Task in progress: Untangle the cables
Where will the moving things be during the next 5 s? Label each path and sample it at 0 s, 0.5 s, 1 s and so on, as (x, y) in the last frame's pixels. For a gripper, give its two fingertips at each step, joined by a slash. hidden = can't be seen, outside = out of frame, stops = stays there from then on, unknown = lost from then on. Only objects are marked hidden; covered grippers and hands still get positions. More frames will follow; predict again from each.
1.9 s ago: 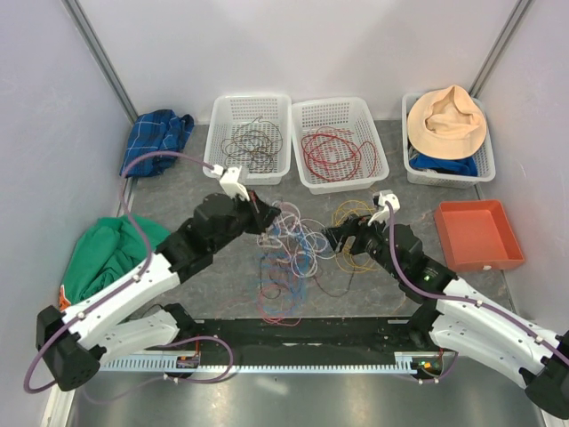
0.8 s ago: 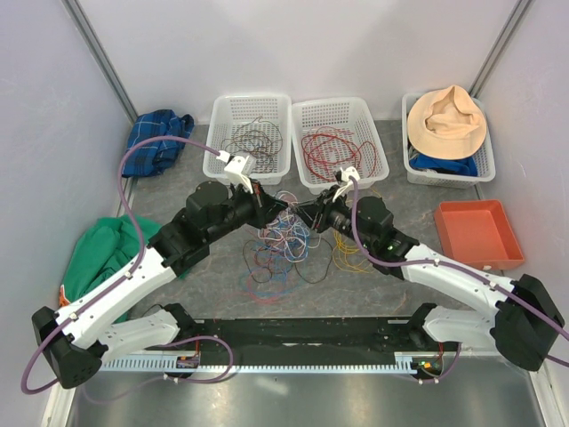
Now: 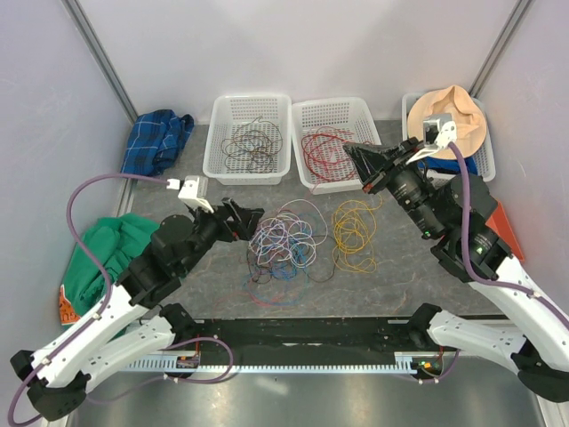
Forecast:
thin red cable: (313, 208) (313, 208) (315, 208) (308, 181) (319, 178) (340, 128) (342, 127) (338, 146) (336, 153) stops
robot's left gripper: (236, 207)/(263, 209) (279, 222)/(299, 233) (293, 219)/(312, 227) (293, 167)/(293, 167) (309, 148)/(309, 148) (338, 125)/(338, 125) (333, 120)/(341, 119) (307, 132)/(333, 129) (323, 223)/(349, 231) (306, 227)/(335, 229) (248, 255)/(274, 242)
robot's right gripper: (349, 143)/(349, 143) (345, 147)/(345, 147) (353, 152)/(353, 152) (380, 164)/(380, 164) (357, 182)/(373, 177) (358, 178)/(388, 173) (361, 193)/(391, 191) (357, 197)/(388, 196) (361, 216)/(390, 216) (378, 213)/(406, 218) (371, 219)/(399, 223)

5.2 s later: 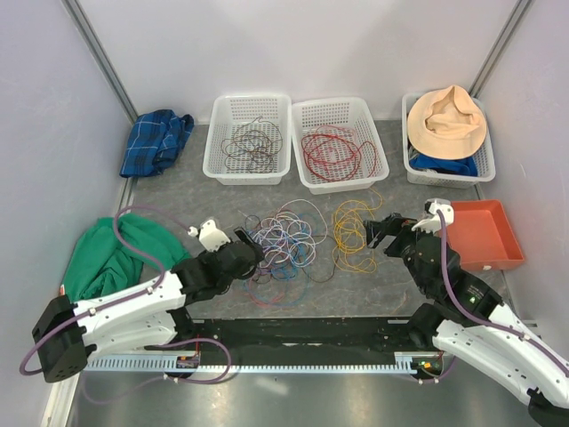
white cable: (286, 235) (288, 234) (295, 231) (287, 233) (304, 247) (304, 252) (301, 254) (302, 251) (303, 249) stops
blue cable: (279, 263) (279, 263) (288, 261) (282, 260) (292, 273) stops
thin black cable: (297, 248) (297, 248) (303, 248) (297, 250) (306, 257) (303, 259) (298, 259) (299, 256) (300, 254) stops
dark brown cable: (266, 261) (268, 261) (279, 259) (269, 270) stops
robot's left gripper: (236, 262)/(259, 246) (254, 254)/(264, 246) (273, 238)/(273, 238) (269, 222)/(269, 222) (302, 234)/(316, 243) (251, 232)/(279, 235) (254, 258)/(278, 249) (278, 263)/(278, 263) (284, 213)/(284, 213) (286, 219)/(286, 219) (293, 211)/(293, 211)
robot's right gripper: (366, 221)/(394, 225) (362, 223)/(389, 226) (356, 226)/(383, 227) (325, 237)/(348, 231) (350, 230)/(375, 224) (350, 231)/(376, 225) (348, 232)/(374, 227) (348, 231)/(374, 226) (340, 235)/(363, 227) (313, 236)/(333, 228) (299, 228)/(317, 220)

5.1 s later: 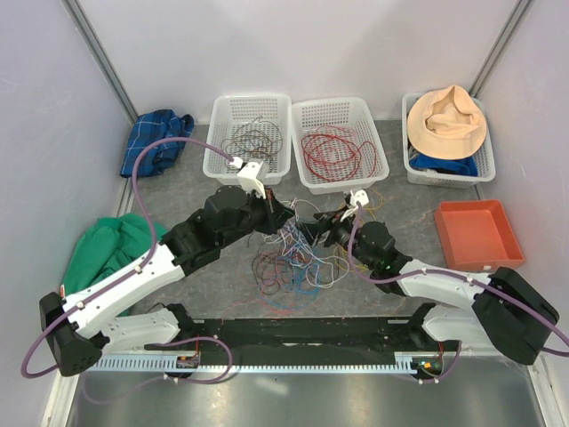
white cable: (304, 247) (304, 247) (307, 242) (310, 236) (312, 235) (312, 237) (312, 236) (305, 233) (303, 236) (305, 242) (305, 242)
blue cable: (293, 270) (293, 270) (295, 267) (298, 264) (299, 263) (299, 264) (299, 264) (302, 262) stops
thin black cable: (300, 250) (300, 250) (308, 241) (316, 232) (319, 230) (318, 233) (318, 234) (309, 221) (305, 213) stops
dark brown cable: (273, 271) (273, 271) (275, 271) (277, 271) (278, 270) (278, 270) (278, 270) (283, 269) stops
robot's left gripper: (293, 211)/(293, 211) (292, 214)/(292, 214) (268, 213)/(292, 218) (244, 225)/(271, 226) (273, 203)/(295, 213) (310, 193)/(328, 210) (336, 202)/(336, 202) (326, 156)/(326, 156) (322, 142)/(322, 142) (317, 135)/(317, 135) (313, 136)/(313, 136)
robot's right gripper: (297, 223)/(314, 215) (289, 212)/(301, 205) (303, 193)/(303, 193) (335, 156)/(335, 156) (330, 166)/(330, 166) (328, 175)/(328, 175) (328, 178)/(330, 176) (353, 205)/(378, 197) (316, 205)/(339, 197) (321, 205)/(344, 199) (338, 207)/(357, 199)

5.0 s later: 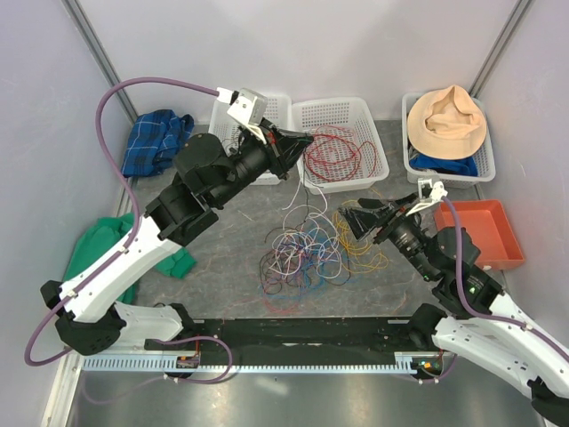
white cable: (305, 242) (305, 242) (304, 242) (302, 243) (301, 245) (302, 248) (303, 242) (311, 233) (317, 236) (319, 240) (316, 244)
thin black cable: (305, 212) (305, 212) (296, 194) (286, 174) (288, 176) (293, 179) (303, 169) (331, 152) (342, 147) (345, 152) (340, 166)
robot's left gripper: (312, 136)/(312, 136) (315, 137)/(315, 137) (298, 110)/(298, 110) (271, 74)/(271, 74) (281, 83)/(281, 83) (288, 95)/(288, 95) (267, 116)/(278, 119) (243, 198)/(268, 199) (297, 223)/(313, 236) (294, 203)/(313, 221) (288, 162)/(308, 193)
robot's right gripper: (340, 206)/(359, 199) (319, 206)/(320, 206) (331, 220)/(331, 220) (331, 242)/(344, 242) (319, 214)/(337, 203) (282, 193)/(298, 180) (307, 144)/(307, 144) (353, 106)/(353, 106) (347, 115)/(347, 115) (347, 112)/(347, 112) (335, 143)/(335, 143)

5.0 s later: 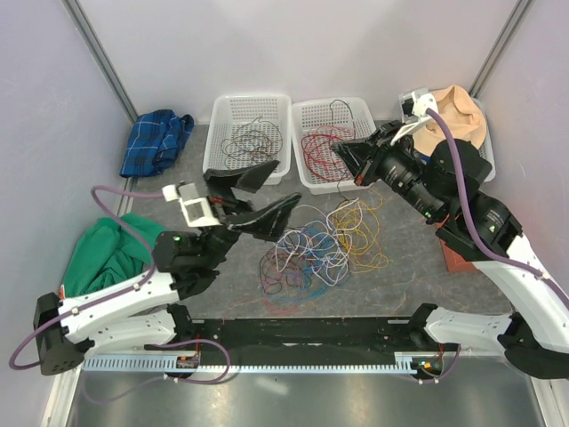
thin black cable: (340, 165) (335, 168) (330, 173) (310, 170) (293, 141) (286, 145) (262, 125) (257, 133) (257, 144) stops
robot's left gripper: (281, 161)/(302, 192) (327, 179)/(346, 212) (347, 183)/(347, 183) (319, 145)/(319, 145) (299, 131)/(299, 131) (294, 105)/(294, 105) (257, 92)/(257, 92) (238, 88)/(268, 81) (283, 196)/(311, 200) (252, 253)/(279, 250) (253, 268)/(274, 264)
robot's right gripper: (336, 143)/(336, 143) (331, 146)/(331, 146) (328, 153)/(328, 153) (339, 174)/(368, 163) (325, 195)/(349, 181) (324, 217)/(345, 207) (342, 222)/(364, 214) (338, 227)/(361, 220) (341, 227)/(364, 221) (341, 230)/(364, 225) (339, 232)/(362, 227)

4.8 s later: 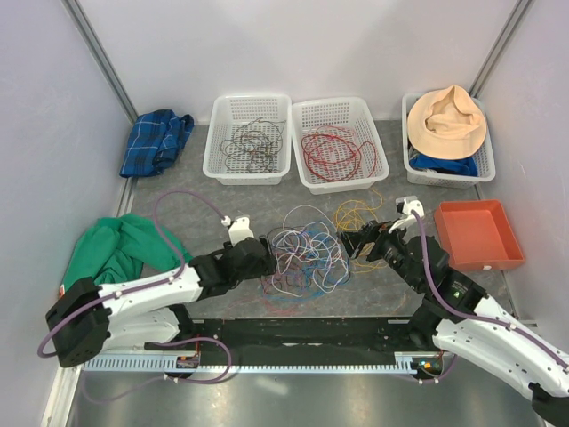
white cable: (308, 252) (308, 252) (308, 250) (307, 249) (308, 249) (309, 249) (309, 251) (314, 248) stops
thin red cable: (281, 283) (281, 283) (280, 285) (280, 283) (279, 250) (284, 242) (287, 242) (308, 205) (308, 191) (307, 193) (312, 191)
dark brown cable: (284, 268) (284, 268) (284, 268) (284, 265) (284, 242) (290, 235) (292, 237) (313, 206) (314, 195) (313, 197) (319, 197)
robot's left gripper: (253, 263)/(275, 260) (255, 267)/(275, 264) (259, 264)/(261, 264) (258, 261)/(258, 261) (271, 213)/(271, 213) (285, 206)/(285, 206) (288, 208)/(288, 208) (238, 202)/(269, 210) (279, 221)/(301, 237) (297, 208)/(317, 226) (313, 199)/(322, 203)
robot's right gripper: (339, 231)/(362, 227) (340, 232)/(363, 227) (343, 234)/(367, 229) (344, 234)/(368, 230) (337, 237)/(357, 228) (303, 226)/(315, 213) (292, 211)/(293, 210) (328, 167)/(328, 167) (326, 153)/(326, 153) (326, 161)/(326, 161) (331, 163)/(331, 163)

